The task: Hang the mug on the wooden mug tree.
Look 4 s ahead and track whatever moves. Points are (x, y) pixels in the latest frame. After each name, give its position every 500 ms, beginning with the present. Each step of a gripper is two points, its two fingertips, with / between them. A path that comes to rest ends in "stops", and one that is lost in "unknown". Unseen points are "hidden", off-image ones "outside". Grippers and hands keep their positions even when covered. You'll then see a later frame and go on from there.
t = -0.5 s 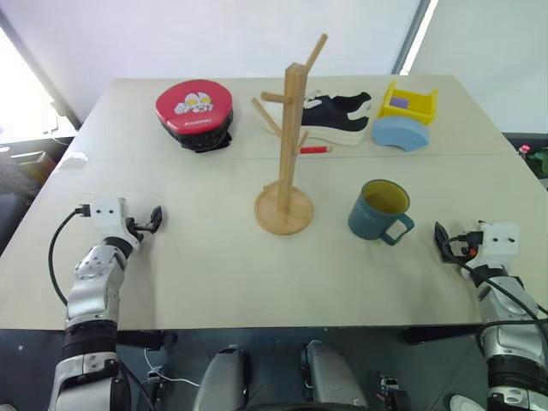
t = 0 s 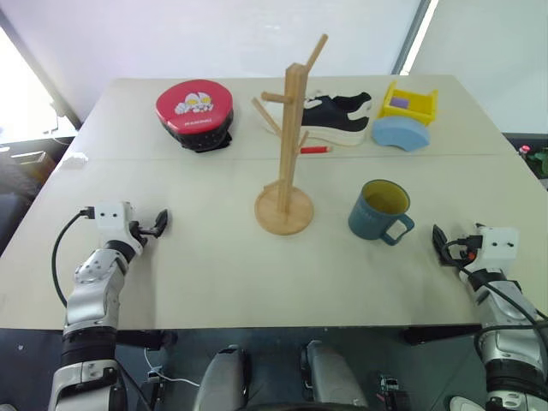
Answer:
teal mug with yellow interior: (380, 212) (382, 210) (383, 209) (382, 208) (375, 212) (364, 225) (328, 200) (314, 180) (304, 177)
left gripper: (166, 209)/(124, 205) (218, 239)/(188, 219) (270, 269)/(252, 234) (296, 282)/(283, 239) (297, 279)/(283, 236) (292, 273)/(277, 232) (262, 245)/(242, 210) (250, 224)/(230, 190) (252, 212)/(231, 174)
right gripper: (434, 224)/(477, 223) (415, 227)/(457, 223) (396, 230)/(436, 223) (391, 229)/(432, 225) (389, 226)/(423, 222) (382, 229)/(394, 223) (349, 180)/(355, 173) (335, 154)/(341, 146) (323, 153)/(328, 145)

